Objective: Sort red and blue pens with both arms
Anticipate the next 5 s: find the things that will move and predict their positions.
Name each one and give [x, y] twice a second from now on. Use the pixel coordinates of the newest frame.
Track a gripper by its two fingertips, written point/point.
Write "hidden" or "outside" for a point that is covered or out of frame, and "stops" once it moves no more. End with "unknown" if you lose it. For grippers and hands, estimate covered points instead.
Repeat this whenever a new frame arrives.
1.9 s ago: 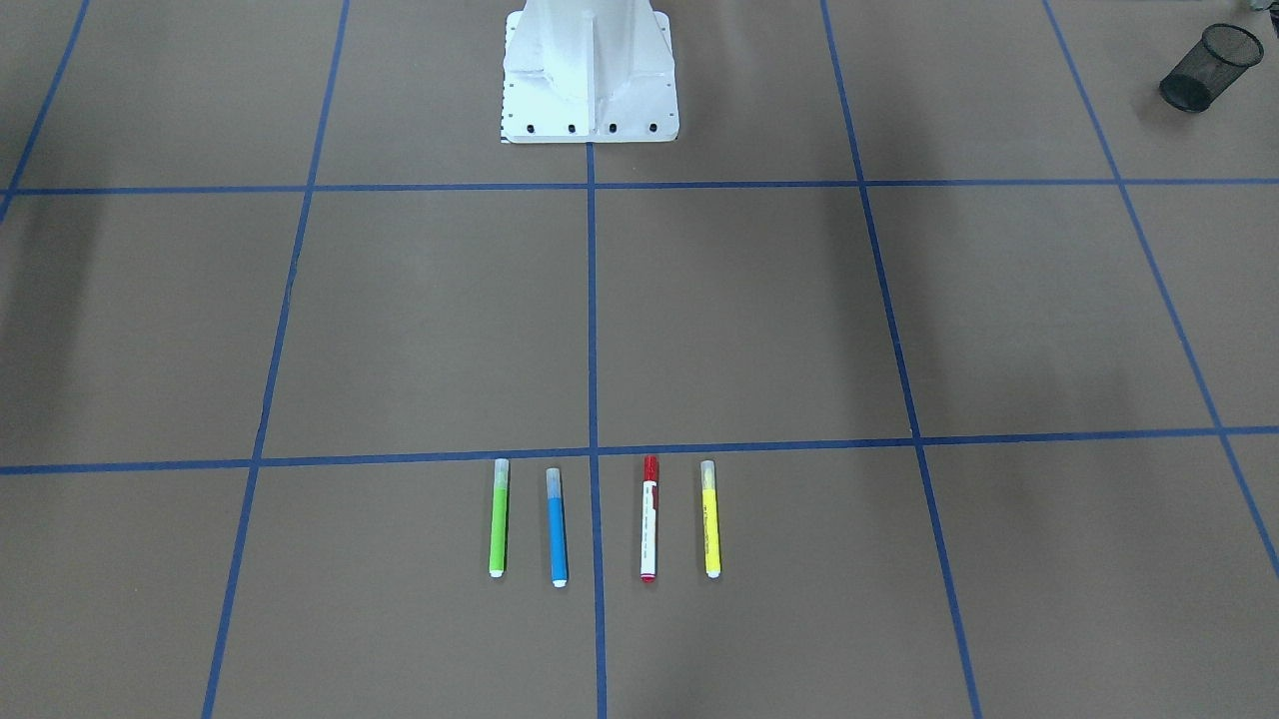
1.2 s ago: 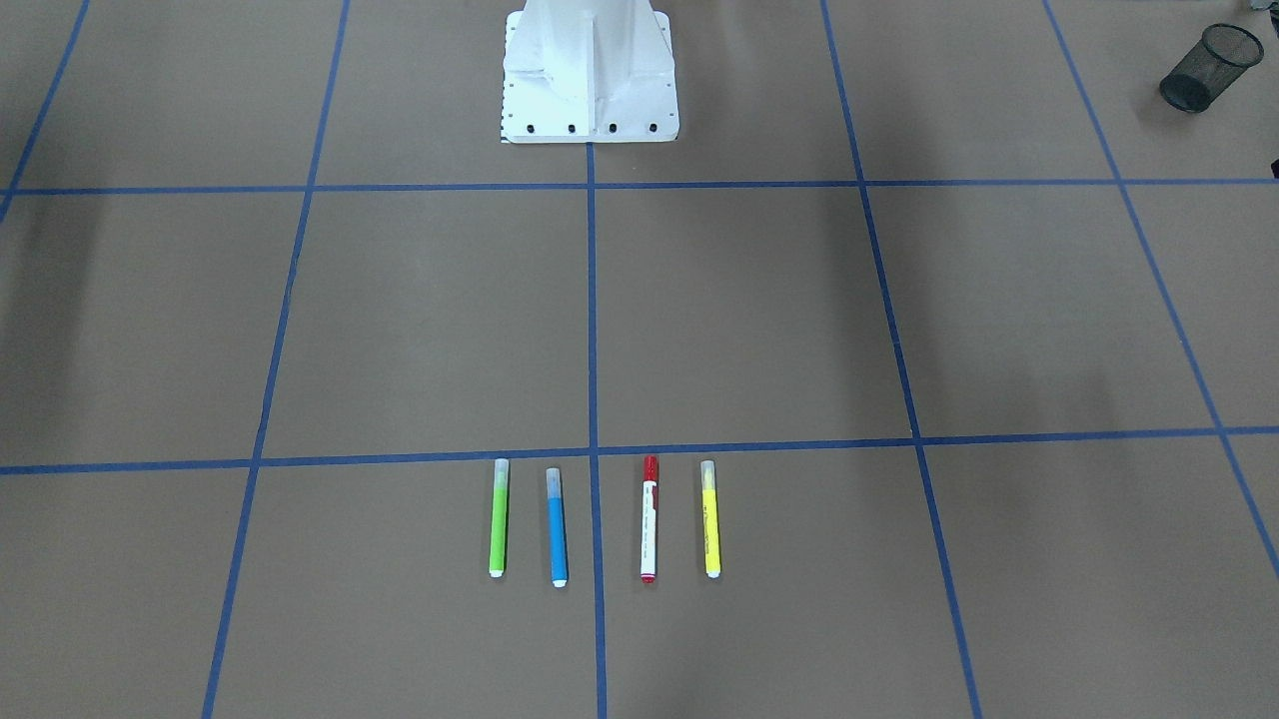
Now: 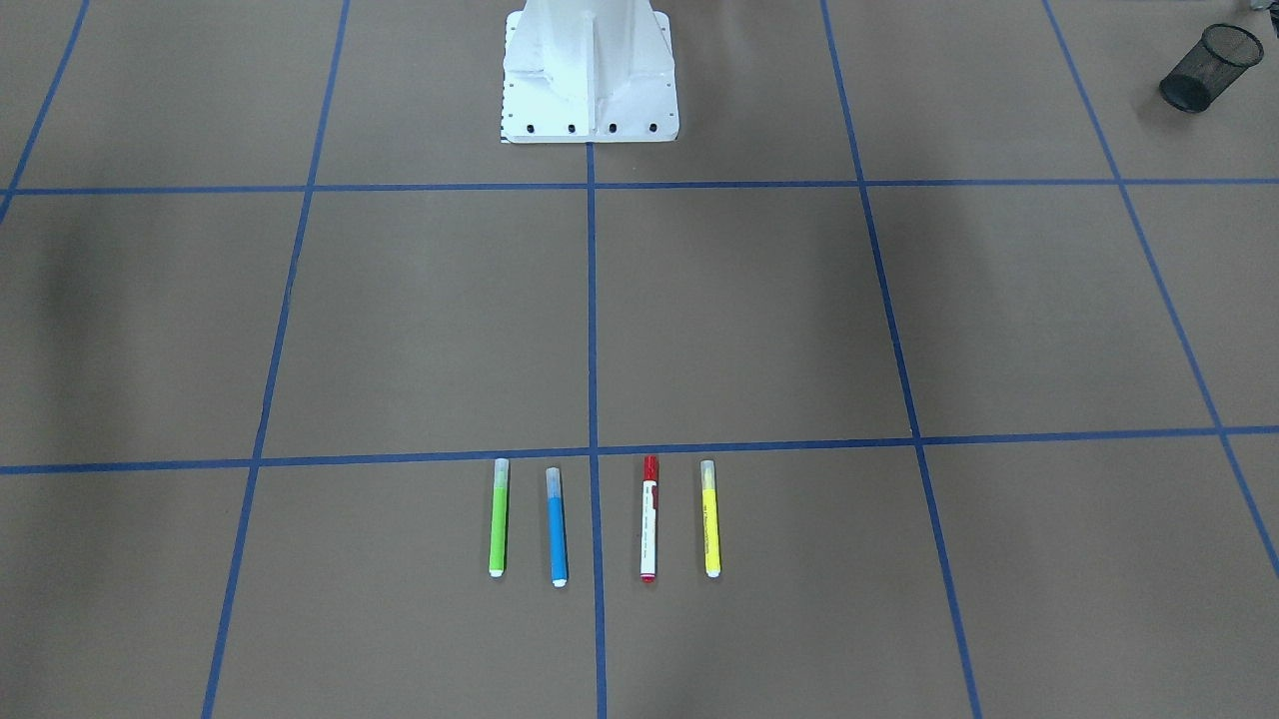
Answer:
robot's left gripper: outside/[1274, 244] [1270, 304]/[1191, 273] [1098, 331]/[1025, 295] [923, 371]/[851, 340] [838, 433]/[764, 408] [779, 470]/[701, 455] [706, 493]/[626, 488] [689, 499]/[621, 494] [661, 487]/[607, 483] [652, 485]/[614, 481] [650, 485]/[621, 482]
robot's right gripper: outside outside [20, 354]/outside [148, 360]/[47, 384] [179, 364]/[79, 386] stops

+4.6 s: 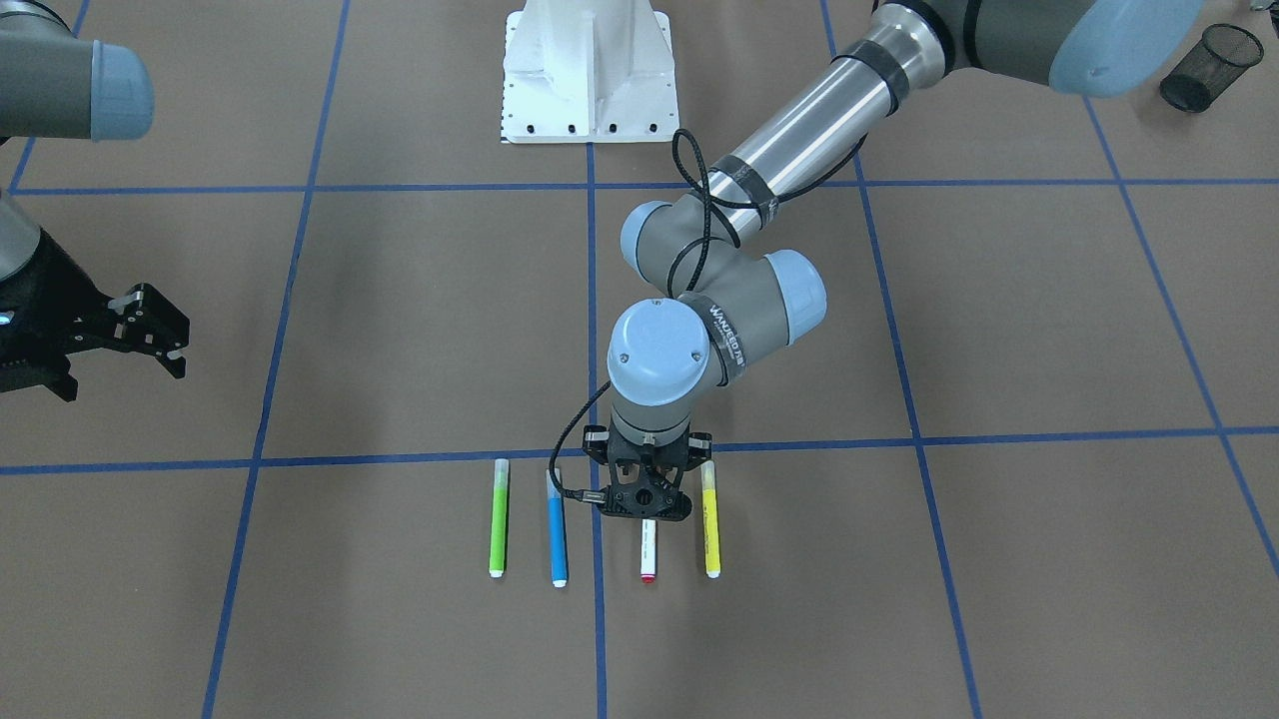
red-capped white marker: [649, 519] [647, 519] [647, 516] [671, 468] [695, 420] [720, 371] [879, 283] [1074, 245] [1227, 220] hidden hidden
robot's left gripper: [651, 485]/[615, 482] [650, 485]/[623, 482] [646, 484]/[629, 483] [627, 477]/[612, 476] [636, 431]/[621, 428] [725, 324]/[709, 320] [864, 237]/[847, 234] [1065, 225]/[1048, 222] [1234, 168]/[1218, 164] outside outside

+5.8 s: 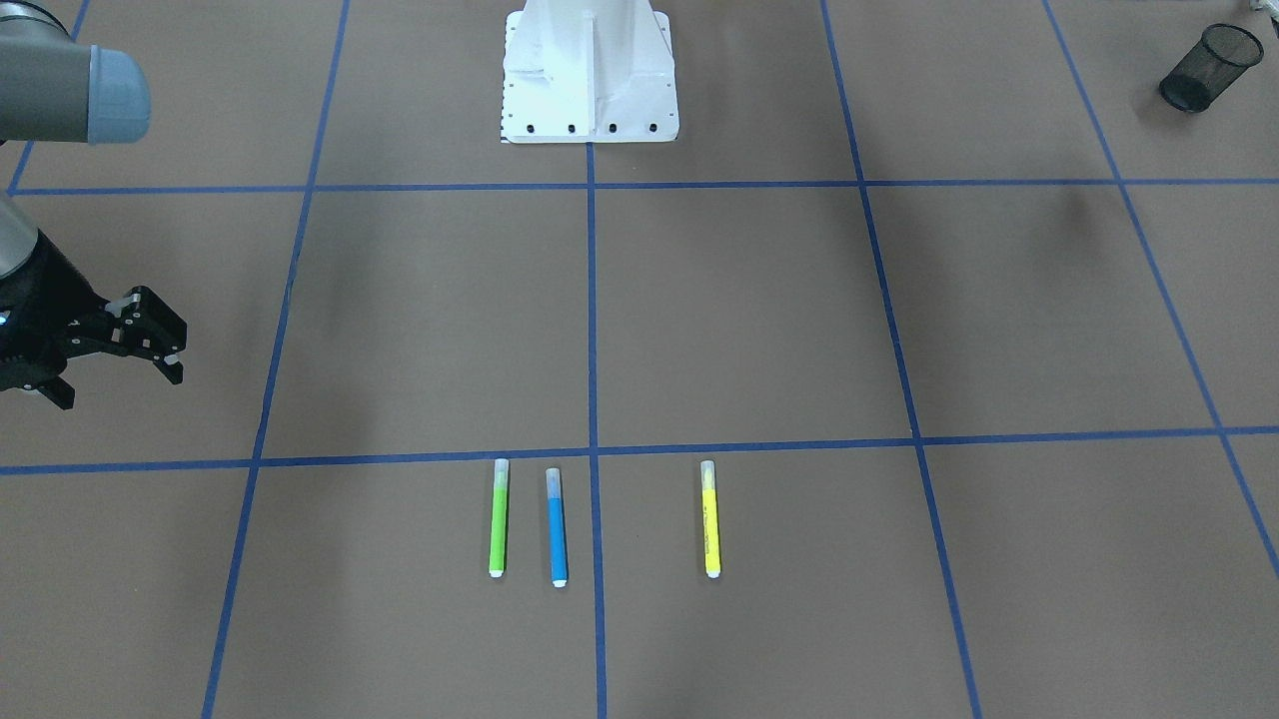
red-capped white marker: hidden hidden [1239, 6] [1225, 8] [1208, 12] [1209, 38] [1212, 63] stops
robot's left gripper: [1211, 20]/[1209, 20] outside/[1175, 1] [1175, 10]/[1179, 13] [1169, 18]/[1174, 22] [1153, 20]/[1157, 24] [1156, 21]/[1160, 25] [1172, 9]/[1192, 26] outside/[1244, 15] outside outside outside

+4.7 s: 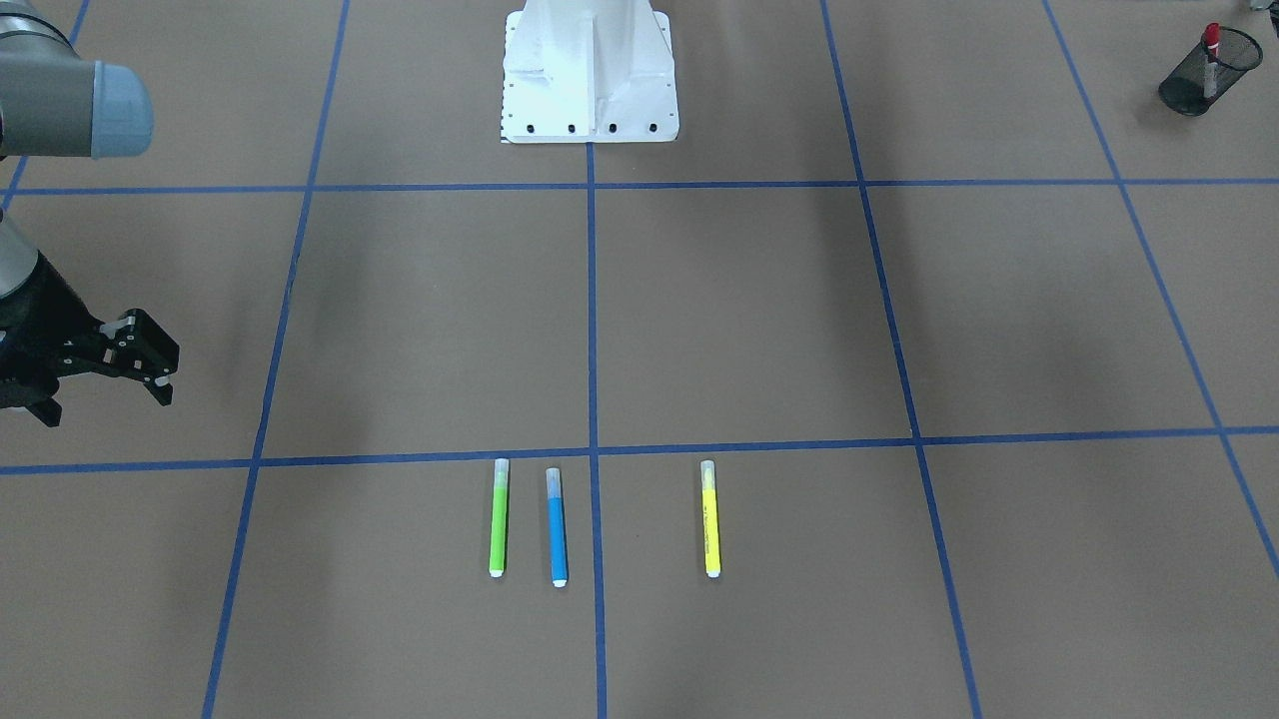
robot's right gripper: [166, 400]/[63, 420] [168, 399]/[67, 419] [175, 398]/[75, 418] [210, 395]/[114, 413] [350, 404]/[263, 414] [485, 447]/[399, 449] [581, 482]/[500, 484] [610, 481]/[535, 486] [579, 489]/[535, 492] [570, 488]/[537, 490] [566, 486]/[542, 488]

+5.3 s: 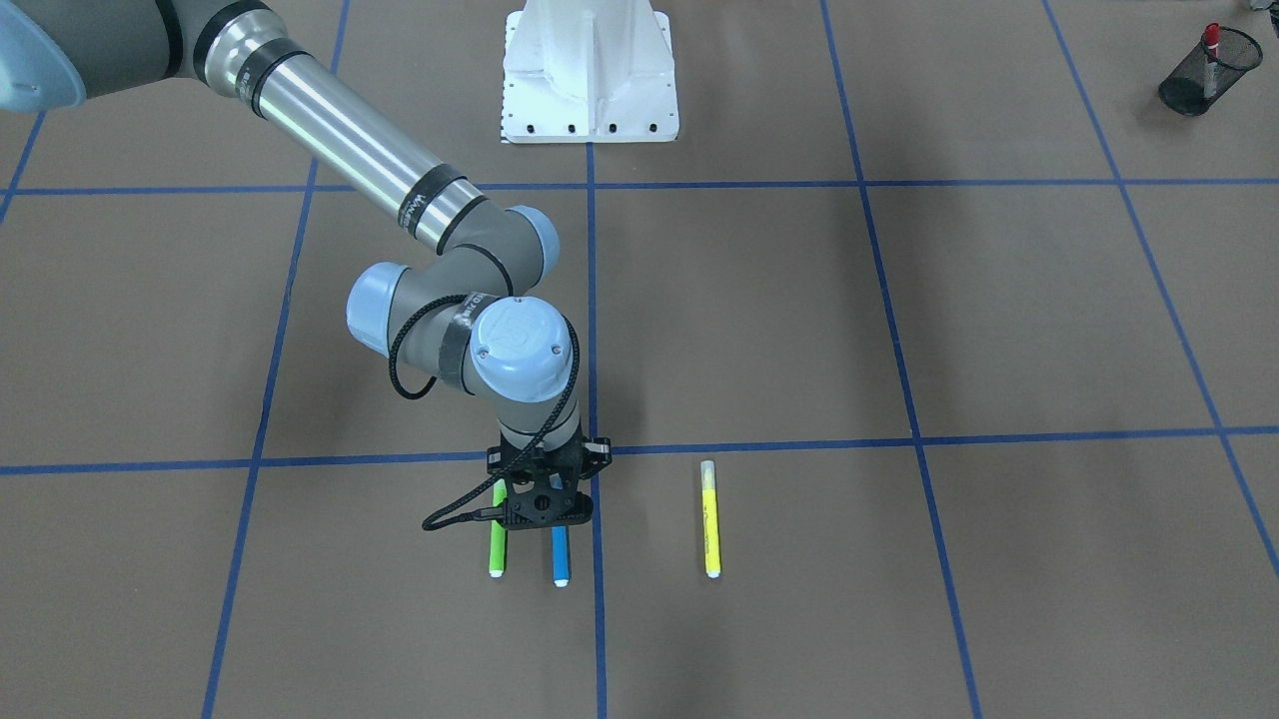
blue pen: [560, 527] [532, 538] [498, 546] [372, 532] [170, 470] [22, 423] hidden hidden hidden hidden hidden
robot's right gripper: [562, 485]/[548, 487] [573, 484]/[558, 486] [512, 491]/[495, 493] [398, 471]/[381, 473] [213, 416]/[198, 417] [25, 355]/[12, 354] outside outside outside outside outside

